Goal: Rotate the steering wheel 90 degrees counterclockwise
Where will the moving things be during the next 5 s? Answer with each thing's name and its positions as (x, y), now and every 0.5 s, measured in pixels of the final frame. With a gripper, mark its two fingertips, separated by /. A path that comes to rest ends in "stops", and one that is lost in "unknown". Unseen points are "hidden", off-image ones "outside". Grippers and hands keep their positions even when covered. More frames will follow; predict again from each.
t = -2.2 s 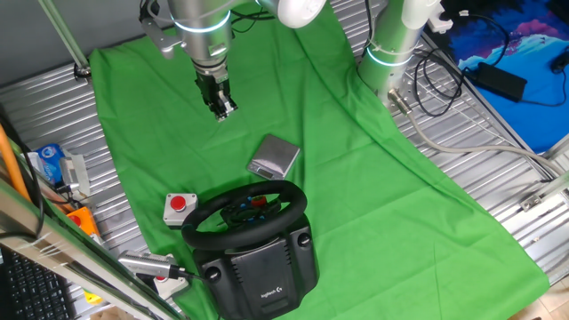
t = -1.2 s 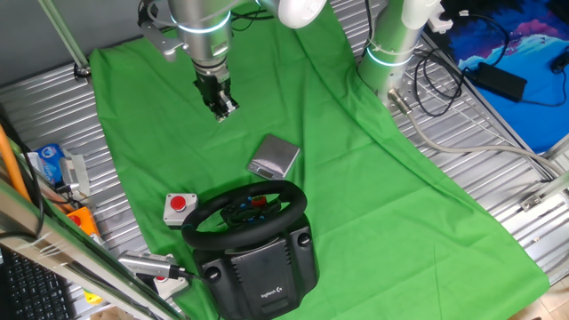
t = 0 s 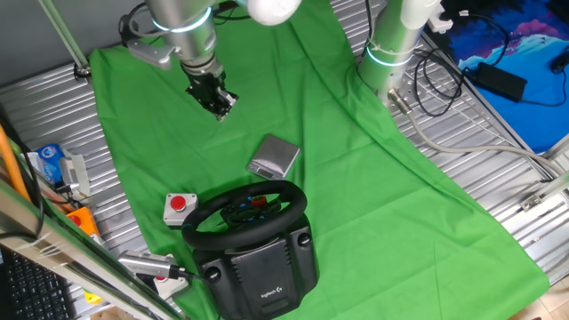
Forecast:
gripper: (221, 118)/(221, 118) (221, 118)/(221, 118) (221, 118)/(221, 118) (222, 124)/(222, 124) (231, 144)/(231, 144) (246, 164)/(246, 164) (249, 172)/(249, 172) (249, 171)/(249, 171) (249, 171)/(249, 171) (250, 171)/(250, 171) (258, 174)/(258, 174)

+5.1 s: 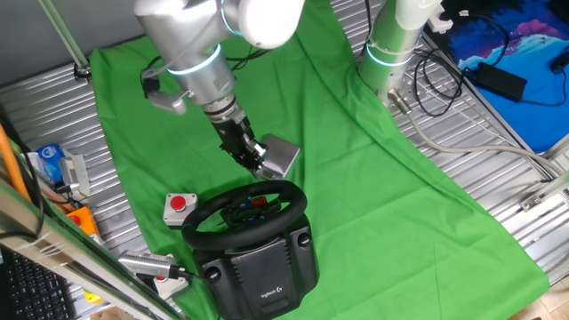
gripper: (259, 175)/(259, 175) (269, 186)/(269, 186) (274, 189)/(274, 189) (274, 195)/(274, 195) (274, 195)/(274, 195) (275, 190)/(275, 190) (273, 187)/(273, 187) (267, 186)/(267, 186) (252, 187)/(252, 187) (237, 194)/(237, 194) (232, 207)/(232, 207)

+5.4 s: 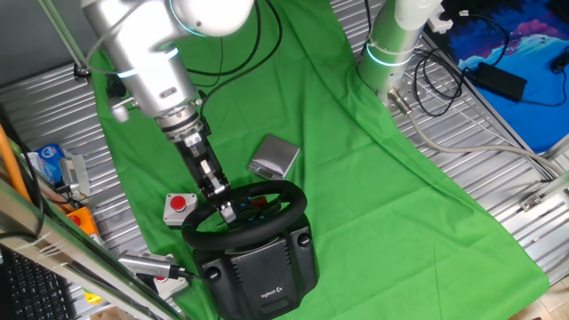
gripper: (231, 216)/(231, 216) (233, 227)/(233, 227) (236, 228)/(236, 228) (244, 226)/(244, 226) (250, 224)/(250, 224) (256, 221)/(256, 221) (260, 218)/(260, 218) (264, 215)/(264, 215) (266, 214)/(266, 214) (269, 211)/(269, 211) (273, 207)/(273, 207)

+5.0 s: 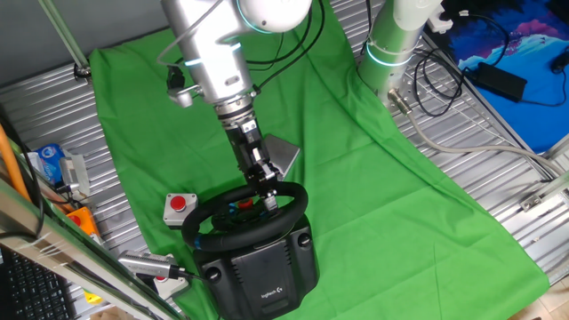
gripper: (273, 207)/(273, 207) (269, 209)/(269, 209) (263, 215)/(263, 215) (267, 221)/(267, 221) (274, 217)/(274, 217) (274, 215)/(274, 215) (275, 215)/(275, 215) (275, 213)/(275, 213) (276, 213)/(276, 213) (277, 209)/(277, 209) (277, 207)/(277, 207)

